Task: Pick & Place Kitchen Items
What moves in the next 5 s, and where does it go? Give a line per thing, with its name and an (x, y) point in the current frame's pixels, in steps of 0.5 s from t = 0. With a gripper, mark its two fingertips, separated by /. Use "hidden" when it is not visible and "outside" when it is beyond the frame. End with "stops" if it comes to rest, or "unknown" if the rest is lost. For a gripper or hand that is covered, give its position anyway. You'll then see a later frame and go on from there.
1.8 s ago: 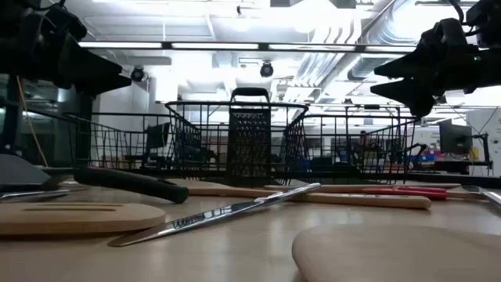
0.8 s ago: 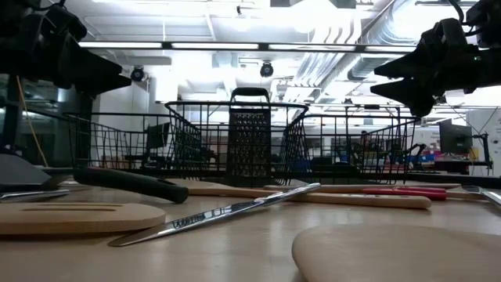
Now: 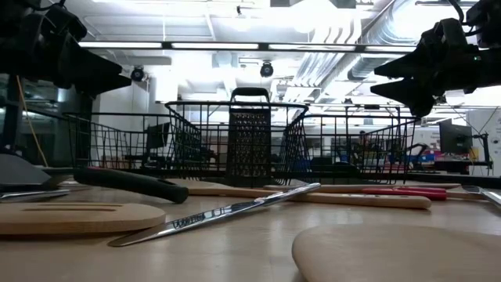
robot's right gripper: (375, 75)/(372, 90) (375, 75)/(372, 90) (375, 75)/(372, 90) (374, 79)/(372, 93) (376, 74)/(374, 89) (397, 48)/(386, 66) (421, 30)/(393, 47) (420, 56)/(387, 64) (462, 106)/(417, 104) (483, 124)/(433, 120) (497, 134)/(442, 129)

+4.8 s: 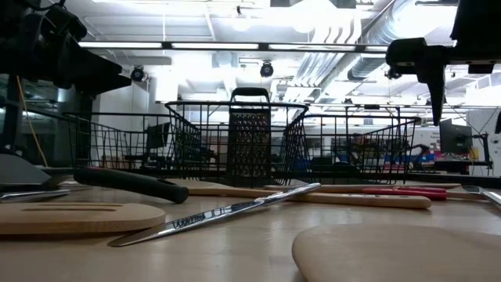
silver table knife: (491, 196) (491, 196) (491, 196) (491, 196) (491, 196) (494, 197) (484, 184) (468, 161) (413, 111) (360, 70) (352, 85)
robot's right gripper: (492, 127)/(439, 123) outside/(456, 145) outside/(466, 174) outside/(469, 188) outside/(483, 201) (499, 203)/(484, 202) (489, 195)/(484, 194) (464, 158)/(459, 157) (412, 107)/(409, 108) (352, 70)/(352, 71) (349, 87)/(350, 87)

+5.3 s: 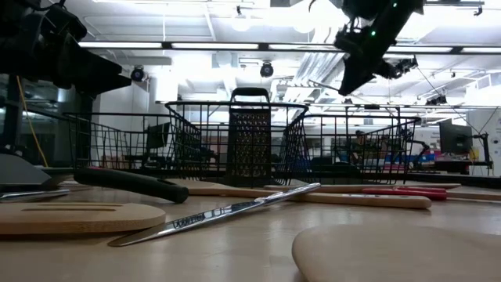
silver table knife: (347, 93) (343, 119) (340, 145) (338, 161) (337, 161) (336, 168) (335, 175) stops
robot's right gripper: (342, 96)/(343, 96) (332, 129)/(333, 129) (334, 152)/(335, 152) (336, 159)/(337, 159) (331, 158)/(332, 158) (332, 171)/(333, 171) (332, 171)/(333, 171) (331, 170)/(334, 171) (332, 145)/(335, 146) (330, 113)/(332, 114) (321, 104)/(323, 105)

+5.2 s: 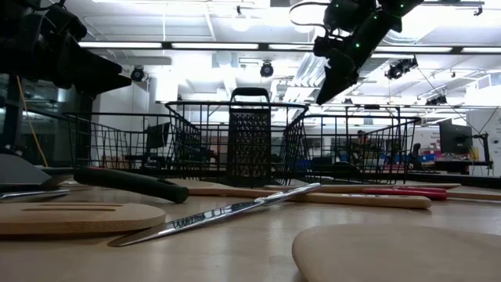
robot's right gripper: (319, 102)/(320, 103) (310, 93)/(310, 94) (309, 73)/(306, 75) (320, 55)/(312, 57) (325, 71)/(309, 72) (326, 73)/(310, 75) (337, 103)/(314, 103) (320, 122)/(286, 120) (318, 186)/(279, 176) (312, 182)/(274, 173) (309, 182)/(274, 176)

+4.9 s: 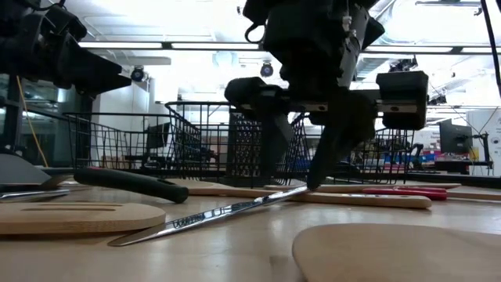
silver table knife: (214, 215) (215, 215) (215, 215) (214, 213) (213, 212) (217, 184) (237, 148) (264, 114) (292, 80) (319, 101) (345, 129)
slotted wooden spatula: (78, 218) (78, 218) (78, 218) (78, 215) (78, 212) (74, 195) (71, 191) (70, 198) (69, 204) stops
robot's right gripper: (309, 176)/(273, 170) (307, 197)/(274, 191) (299, 198)/(283, 195) (293, 198)/(289, 198) (291, 197)/(288, 197) (291, 180)/(288, 179) (301, 141)/(298, 141) (302, 103)/(300, 103) (308, 77)/(308, 77) (333, 106)/(333, 107) (340, 132)/(341, 132)

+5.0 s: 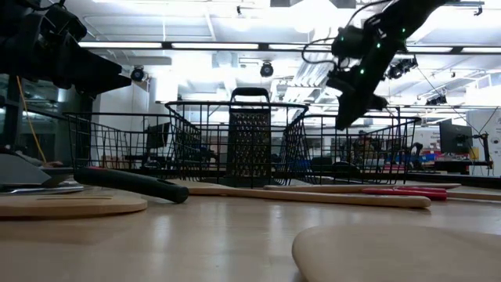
silver table knife: (344, 128) (353, 148) (359, 169) (360, 178) stops
black wire basket: (350, 149) (359, 145) (367, 146) (370, 148) stops
robot's right gripper: (340, 130)/(340, 130) (346, 152)/(347, 152) (351, 156)/(352, 156) (351, 156)/(358, 157) (354, 136)/(360, 137) (349, 107)/(351, 108) (352, 85)/(348, 87) (378, 85)/(370, 87) (394, 79)/(384, 83) (409, 69)/(397, 74) (411, 76)/(399, 83)

